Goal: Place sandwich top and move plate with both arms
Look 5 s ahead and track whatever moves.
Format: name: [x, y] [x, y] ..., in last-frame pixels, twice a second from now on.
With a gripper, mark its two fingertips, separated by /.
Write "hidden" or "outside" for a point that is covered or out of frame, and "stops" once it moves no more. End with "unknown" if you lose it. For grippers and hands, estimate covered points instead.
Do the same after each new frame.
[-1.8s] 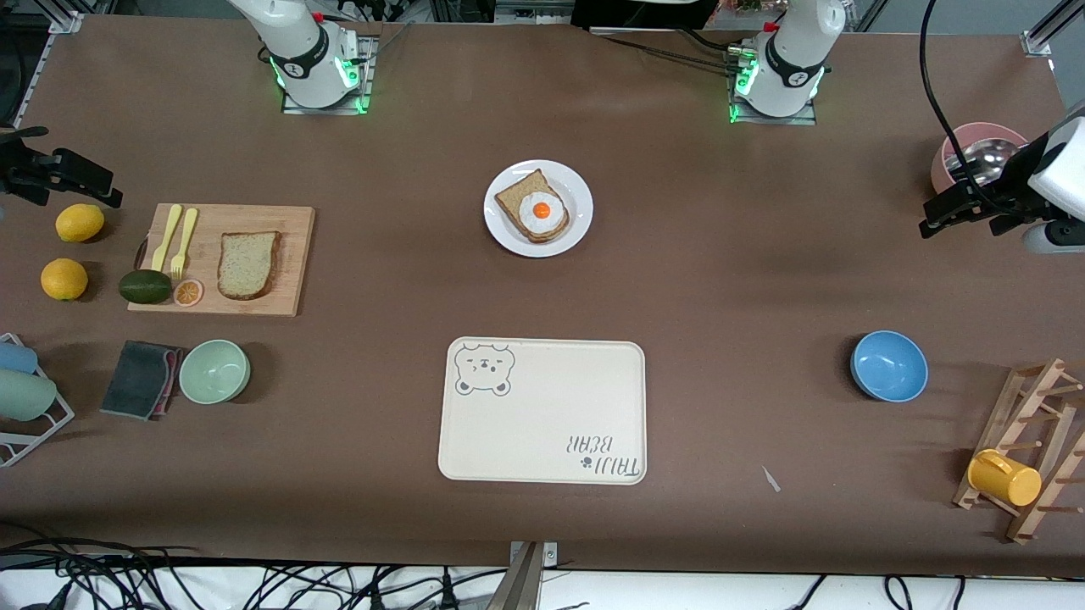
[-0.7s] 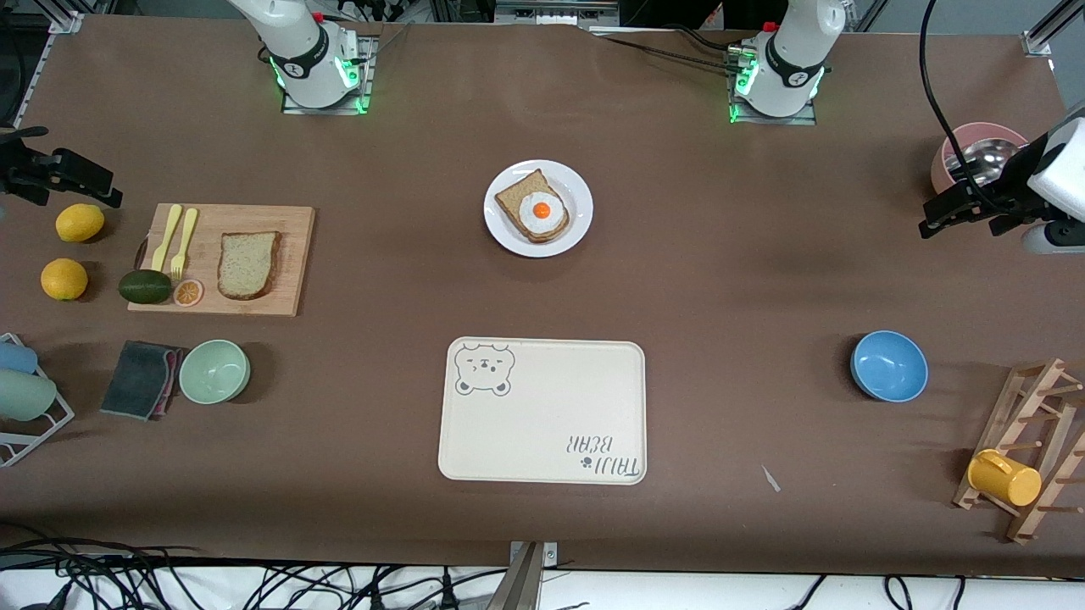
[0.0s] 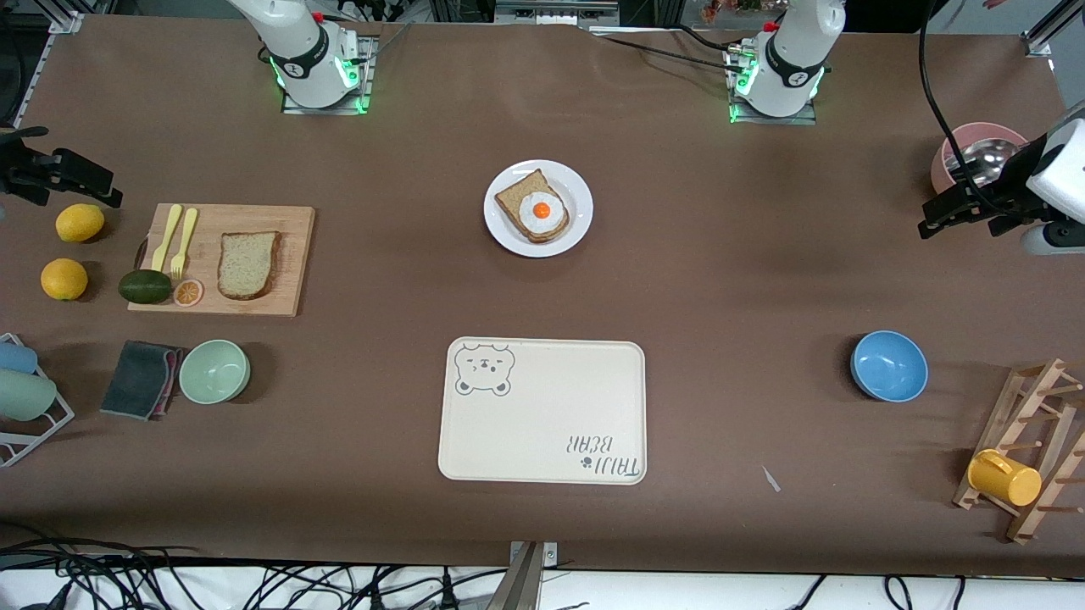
robot's right gripper: [49, 198]/[116, 201] [59, 193]/[125, 195] [87, 204]/[151, 205] [149, 255]/[208, 259] [207, 265]/[256, 280] [244, 269]/[269, 278] [246, 276]/[269, 283] [246, 281]/[266, 287] [252, 283]/[262, 287] stops

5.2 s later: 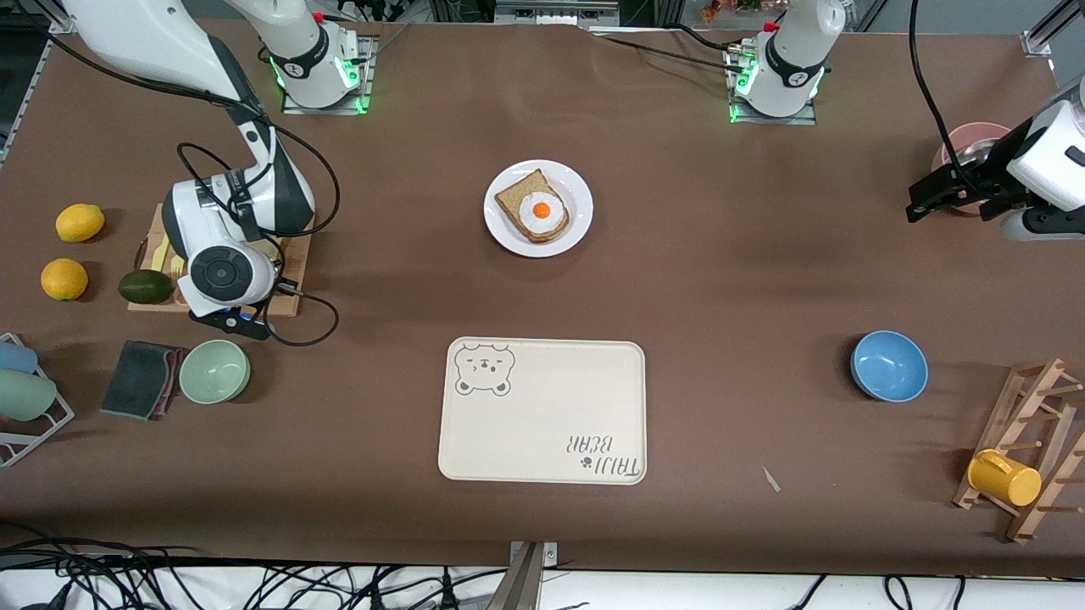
plain bread slice: [251, 263] [298, 247] [414, 195] [458, 197] [502, 200] [537, 202] stops
robot's left gripper: [911, 215]/[979, 214] [918, 210]/[987, 216] [918, 210]/[987, 217] [921, 215]/[988, 221] [926, 217]/[995, 221] [918, 218]/[986, 223] [911, 219]/[979, 224] [900, 219]/[968, 226] [874, 220]/[936, 228] [846, 210]/[901, 221] [816, 226]/[864, 238]
robot's right gripper: [262, 278]/[264, 278] [315, 259]/[317, 259] [417, 223]/[420, 224] [515, 215]/[517, 216] [547, 216]/[549, 217] [551, 215]/[553, 216] [545, 224]/[570, 233] [515, 240]/[554, 253] [427, 272]/[472, 280] [324, 296]/[373, 297] [211, 282]/[263, 278]

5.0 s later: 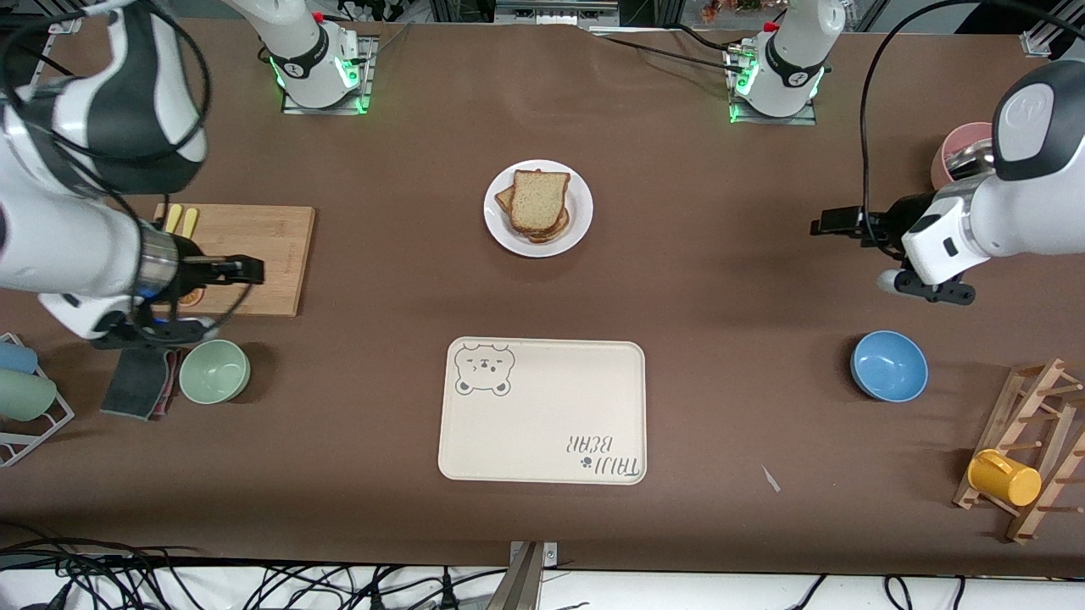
robot's left gripper: [812, 228]/[858, 240] [790, 249]/[830, 256] [758, 251]/[797, 260] [712, 262]/[744, 273] [688, 269]/[714, 281] [640, 232]/[662, 248] [617, 220]/[635, 234] [601, 218]/[619, 230] [587, 202]/[606, 219] [585, 203]/[603, 219] [579, 203]/[594, 215]
robot's right gripper: [203, 280]/[255, 277] [153, 259]/[211, 255] [90, 219]/[155, 217] [48, 200]/[112, 202] [40, 192]/[106, 192] [50, 193]/[119, 193] stops

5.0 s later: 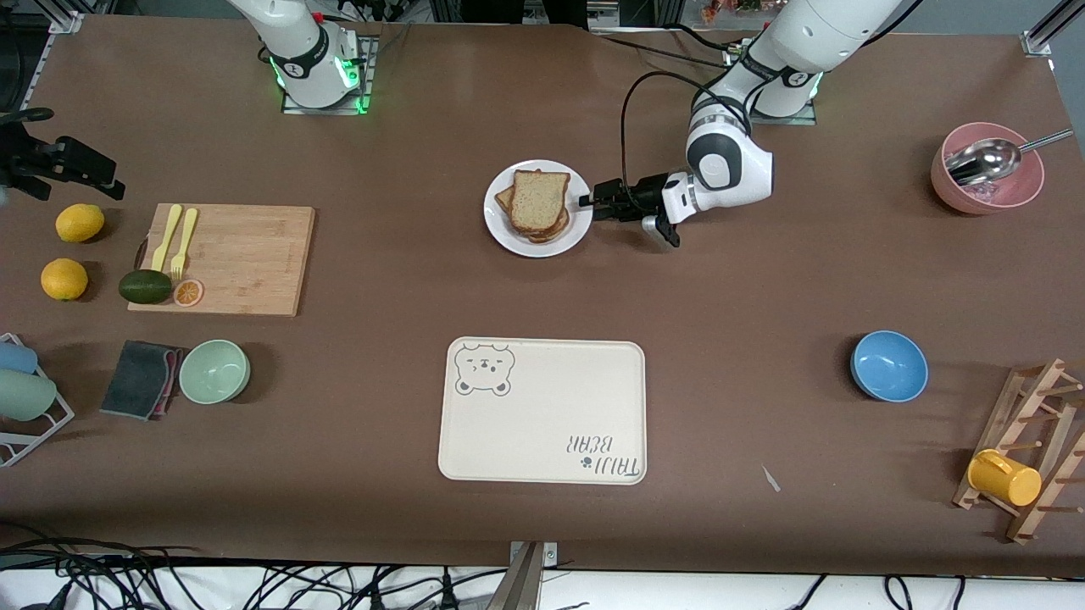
plain bread slice: [537, 202] [537, 202] [536, 202] [530, 199] [529, 202] [531, 209] [531, 222] [531, 246] [538, 286] [553, 337] [562, 373]
white plate: [537, 208] [537, 208] [536, 208] [531, 207] [531, 210] [532, 217] [533, 230] [533, 254] [538, 294] [553, 343] [564, 378]
bread slice with fried egg: [532, 207] [532, 207] [531, 207] [526, 205] [526, 208] [527, 215] [527, 227] [526, 252] [531, 292] [545, 341] [555, 376]
robot's left gripper: [579, 203]/[594, 215] [578, 205]/[590, 216] [575, 208]/[582, 214] [570, 204]/[574, 208] [573, 207]/[574, 208] [577, 218]/[578, 218] [578, 226]/[579, 227] [576, 247]/[577, 248] [588, 285]/[588, 285] [599, 333]/[599, 333] [611, 373]/[612, 373]

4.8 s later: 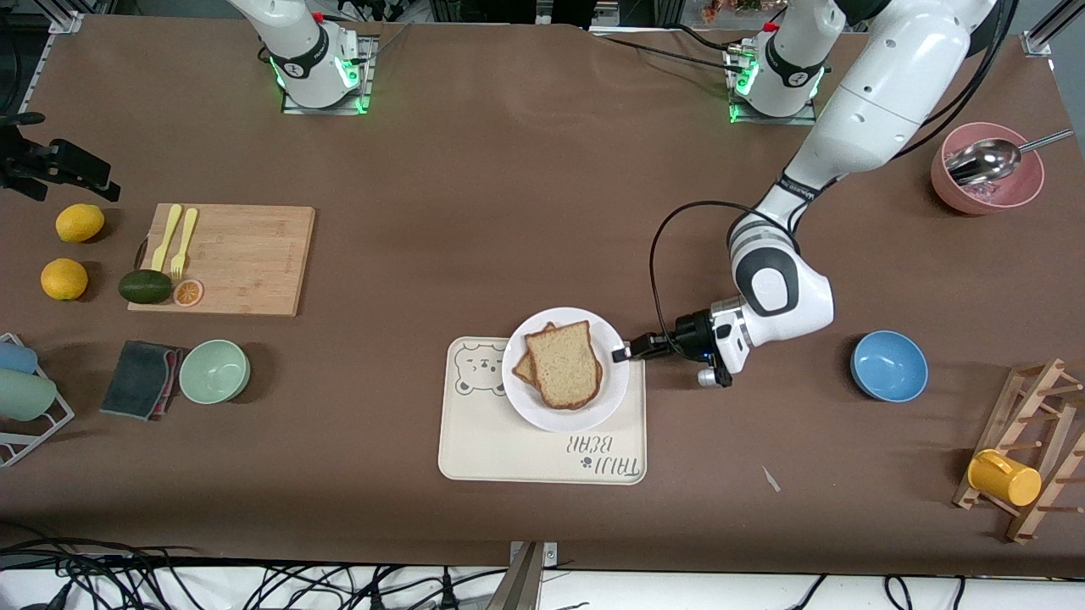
plain bread slice: [563, 364] [561, 387] [546, 383] [542, 386] stops
white plate: [565, 369] [563, 392] [547, 386] [544, 390] stops
bread slice with fried egg: [556, 368] [554, 390] [541, 385] [537, 387] stops
robot's left gripper: [612, 357]/[613, 357] [609, 381]/[610, 381] [594, 376]/[595, 376] [587, 377]/[588, 378] [583, 381]/[584, 381] [585, 386]/[595, 388] [610, 379]/[620, 385] [656, 349]/[667, 357] [748, 317]/[766, 327] [802, 308]/[839, 305] [876, 297]/[925, 291]

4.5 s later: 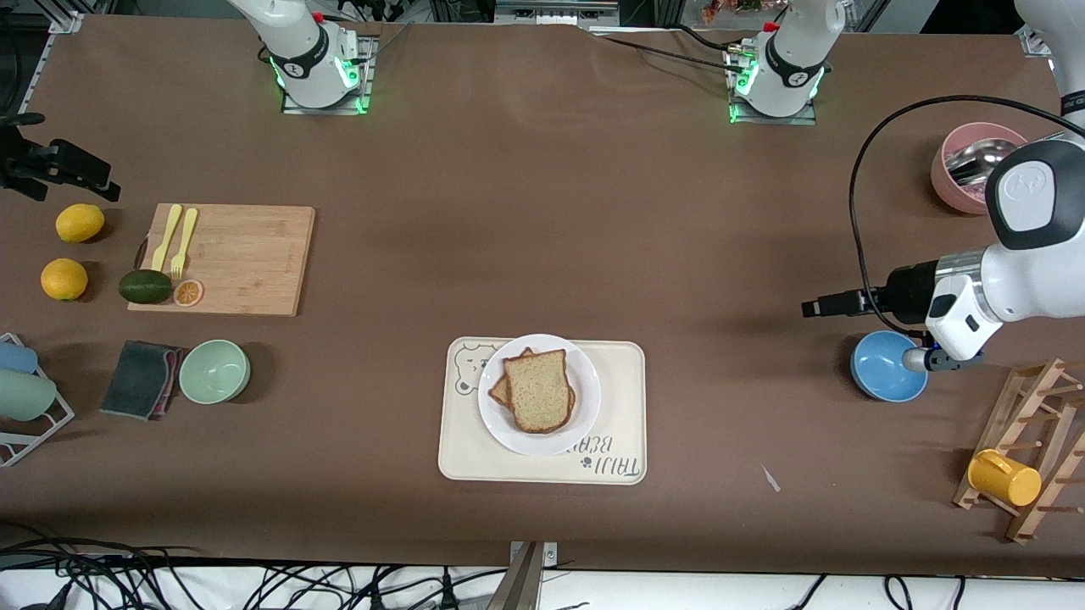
robot's left gripper: [803, 308]/[841, 305] [879, 297]/[928, 291] [949, 275]/[1011, 272] [932, 246]/[998, 248] [913, 235]/[979, 241] [893, 232]/[957, 239] [888, 236]/[950, 243] [886, 231]/[948, 238] [888, 218]/[950, 224] [901, 203]/[964, 209] [904, 194]/[971, 202]

